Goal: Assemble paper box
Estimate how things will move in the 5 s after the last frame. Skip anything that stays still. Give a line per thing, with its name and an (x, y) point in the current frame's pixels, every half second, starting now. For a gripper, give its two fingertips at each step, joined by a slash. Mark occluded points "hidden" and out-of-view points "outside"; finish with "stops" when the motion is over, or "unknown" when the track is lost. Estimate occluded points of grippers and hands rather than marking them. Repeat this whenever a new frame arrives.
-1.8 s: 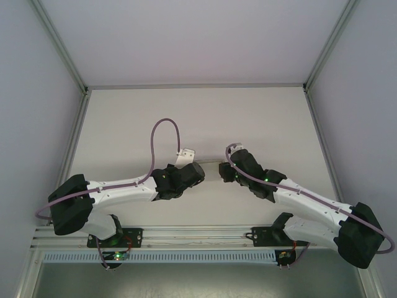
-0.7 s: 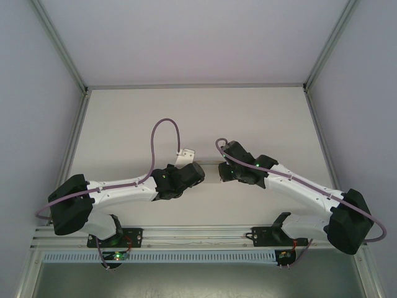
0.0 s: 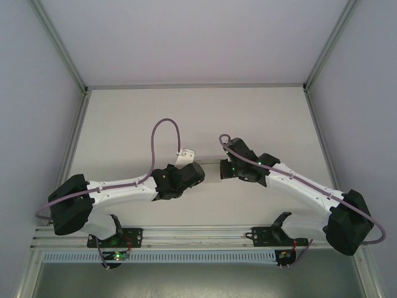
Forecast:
robot's right gripper: (223, 165)/(223, 165) (221, 165)/(221, 165) (224, 160)/(229, 161) (223, 161)/(228, 161) (224, 163)/(224, 163) (222, 161)/(222, 161) (224, 159)/(224, 159) (224, 165)/(224, 165) (229, 164)/(229, 164) stops

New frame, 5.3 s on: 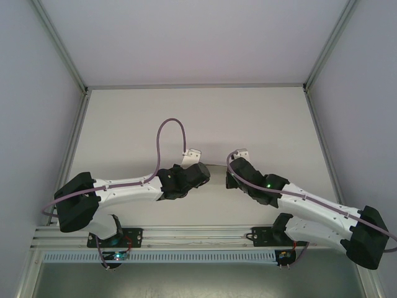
white paper box: (209, 172) (207, 172) (205, 173) (205, 173) (204, 173) (203, 173) (203, 172) (203, 172) stops
robot's left gripper: (192, 168)/(192, 168) (191, 168)/(192, 168) (183, 170)/(191, 173) (183, 170)/(189, 172) (188, 171)/(188, 171) (187, 169)/(189, 170) (187, 167)/(187, 167) (187, 167)/(187, 167) (185, 168)/(185, 168) stops
robot's right gripper: (230, 170)/(230, 170) (228, 169)/(228, 169) (226, 169)/(226, 169) (225, 169)/(225, 169) (225, 169)/(225, 169) (224, 170)/(224, 170) (223, 170)/(223, 170) (222, 170)/(223, 170) (221, 170)/(221, 170) (217, 174)/(231, 170) (212, 164)/(229, 160)

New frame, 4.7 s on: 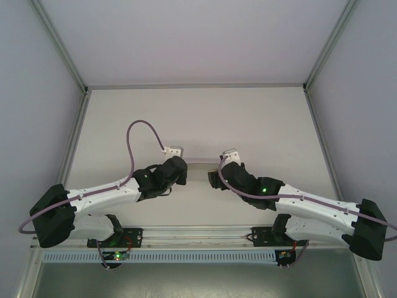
white paper box: (202, 169) (201, 169) (201, 169) (200, 169) (199, 168) (199, 167) (196, 169) (191, 171) (188, 171) (187, 170) (187, 168)
robot's left gripper: (183, 168)/(184, 168) (184, 168)/(185, 168) (185, 168)/(185, 168) (183, 168)/(183, 168) (181, 168)/(181, 168) (180, 168)/(182, 169) (176, 172)/(188, 176) (168, 167)/(182, 168) (161, 170)/(174, 167) (166, 170)/(176, 168) (166, 167)/(174, 165)
robot's right gripper: (211, 171)/(229, 165) (218, 161)/(233, 159) (219, 162)/(224, 162) (214, 163)/(218, 163) (214, 161)/(215, 162) (214, 161)/(216, 161) (211, 161)/(212, 162) (206, 164)/(208, 165) stops

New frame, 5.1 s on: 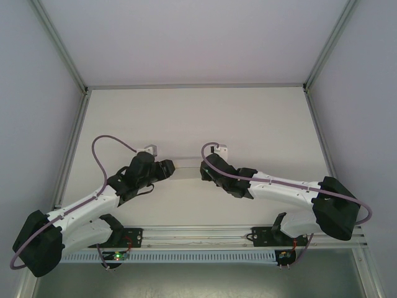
robot's left gripper: (166, 167)/(173, 165) (169, 166)/(169, 166) (170, 165)/(170, 165) (163, 168)/(170, 165) (160, 169)/(169, 165) (166, 174)/(174, 170) (172, 173)/(176, 171) (169, 176)/(174, 175) (167, 170)/(176, 168) (170, 176)/(177, 175) (171, 175)/(175, 175)
robot's right gripper: (205, 165)/(208, 166) (205, 165)/(207, 165) (205, 163)/(207, 163) (211, 165)/(211, 165) (212, 165)/(212, 165) (208, 164)/(209, 164) (207, 164)/(210, 164) (206, 164)/(212, 164) (203, 159)/(212, 158) (201, 159)/(209, 158) (202, 160)/(207, 159)

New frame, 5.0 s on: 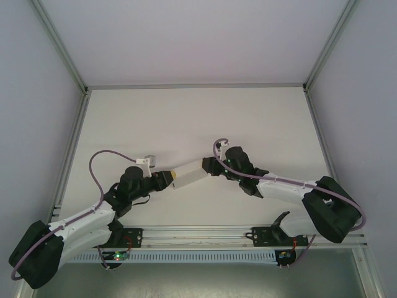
white paper box: (189, 172) (189, 170) (189, 167) (188, 168) (186, 171) (185, 171) (186, 168) (198, 163) (202, 164) stops
robot's left gripper: (171, 175)/(175, 175) (170, 174)/(174, 173) (172, 170)/(176, 169) (170, 167)/(176, 167) (158, 159)/(177, 158) (132, 159)/(155, 156) (126, 164)/(149, 160) (124, 166)/(147, 162) (125, 167)/(148, 163) (115, 150)/(139, 145) (114, 142)/(136, 139)
robot's right gripper: (202, 160)/(206, 159) (203, 159)/(204, 159) (205, 156)/(206, 156) (201, 152)/(203, 152) (195, 150)/(209, 147) (185, 179)/(182, 155) (186, 168)/(184, 160) (201, 159)/(201, 150) (201, 177)/(203, 156) (243, 135)/(266, 128) (254, 140)/(276, 138)

